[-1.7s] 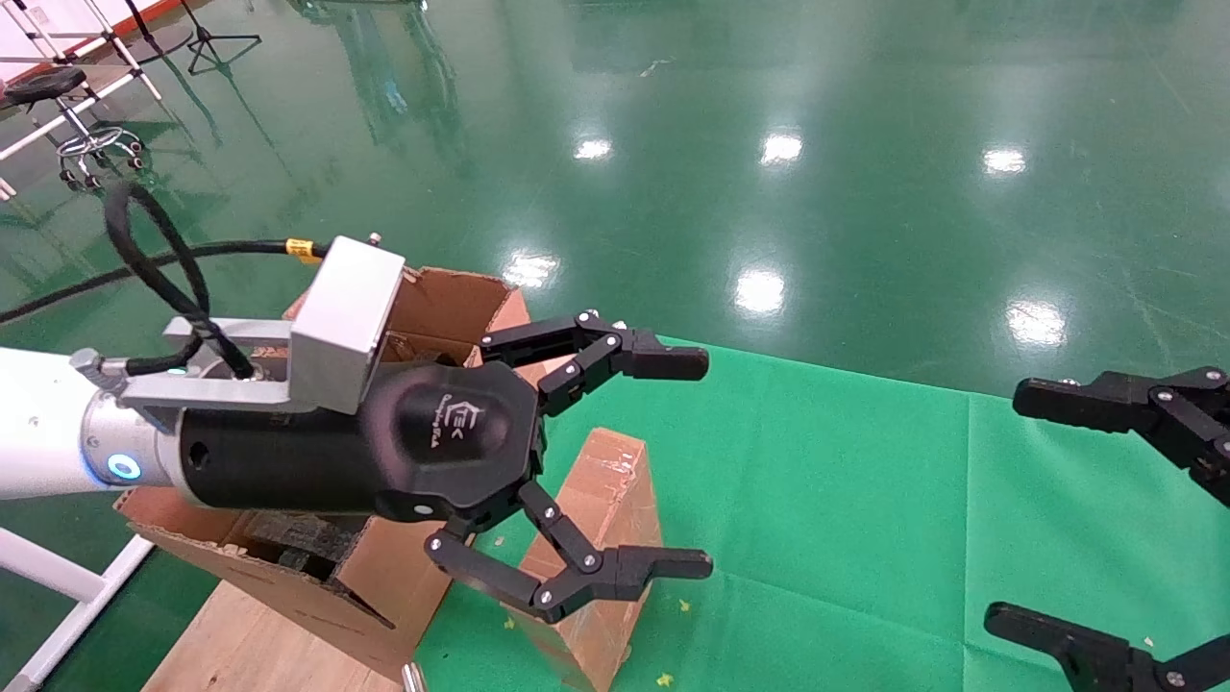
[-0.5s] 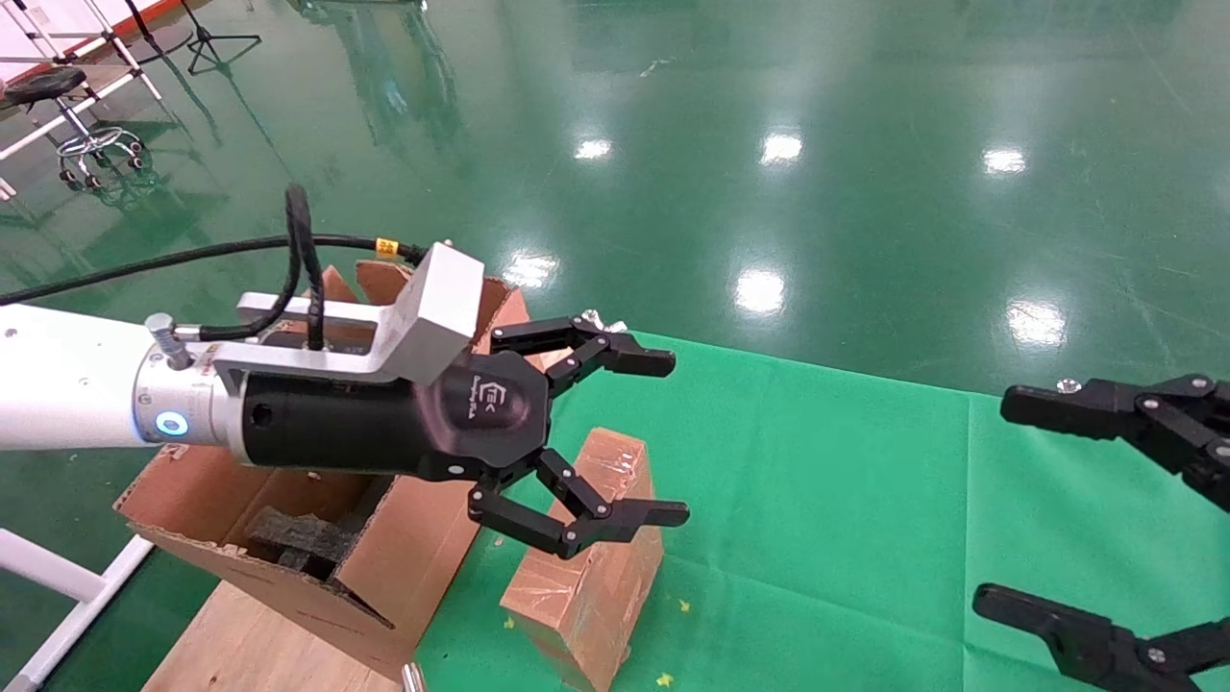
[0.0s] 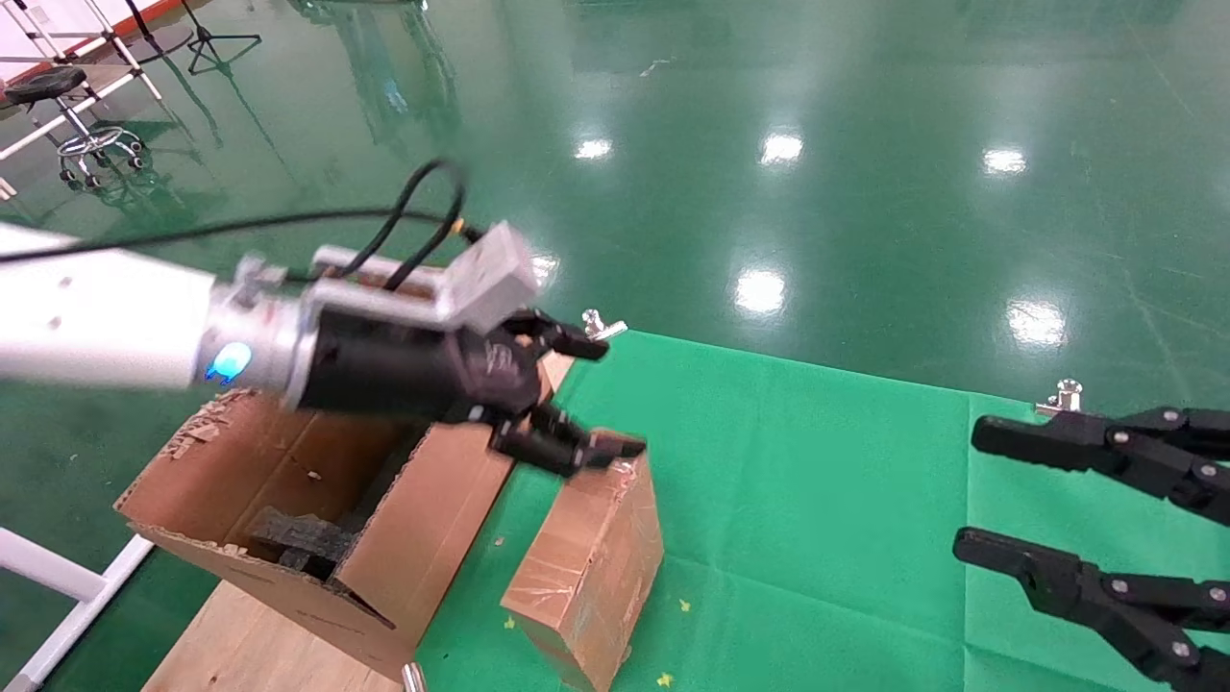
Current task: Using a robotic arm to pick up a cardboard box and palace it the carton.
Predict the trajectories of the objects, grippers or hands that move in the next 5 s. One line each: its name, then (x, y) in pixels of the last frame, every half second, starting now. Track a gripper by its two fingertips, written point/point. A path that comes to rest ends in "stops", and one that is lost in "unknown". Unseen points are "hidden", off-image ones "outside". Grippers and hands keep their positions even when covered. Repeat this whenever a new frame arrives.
small taped cardboard box: (584, 557) (584, 557) (584, 557) (584, 557) (585, 557) (586, 557) (598, 509) (411, 299) (307, 298) (272, 414) (293, 444)
robot's left gripper: (668, 482)/(642, 392) (677, 485)/(624, 426) (668, 531)/(608, 475) (675, 553)/(617, 491) (674, 552)/(619, 492) (670, 545)/(629, 501) (671, 421)/(649, 399) (495, 193)/(475, 174) (364, 301)/(347, 287) (330, 367)/(313, 356) (338, 413)/(322, 404)

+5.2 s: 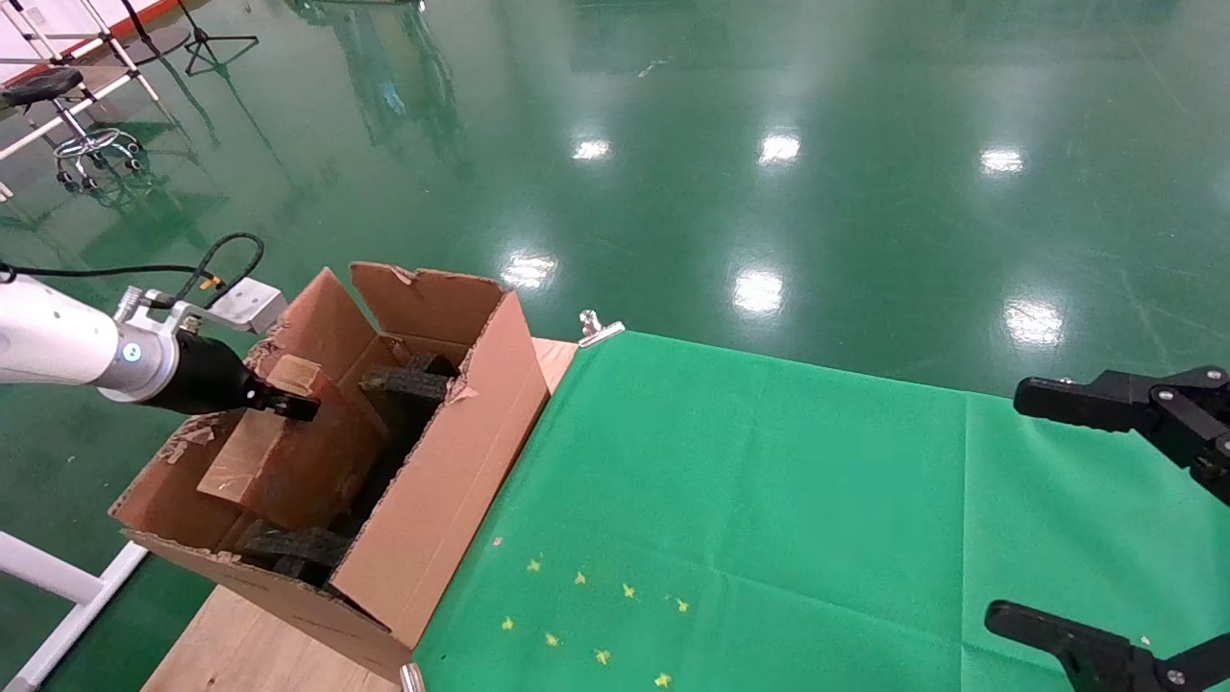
small taped cardboard box: (298, 452) (307, 450) (369, 482) (369, 482) (369, 482) (369, 482) hidden hidden hidden hidden hidden
robot's left gripper: (342, 422)/(326, 412) (344, 427)/(323, 415) (371, 405)/(335, 384) (419, 358)/(373, 329) (480, 364)/(438, 328) (580, 384)/(547, 331) (667, 431)/(642, 347) (740, 546)/(729, 395) (769, 690)/(772, 458) (766, 669)/(768, 449) (765, 659)/(766, 445)

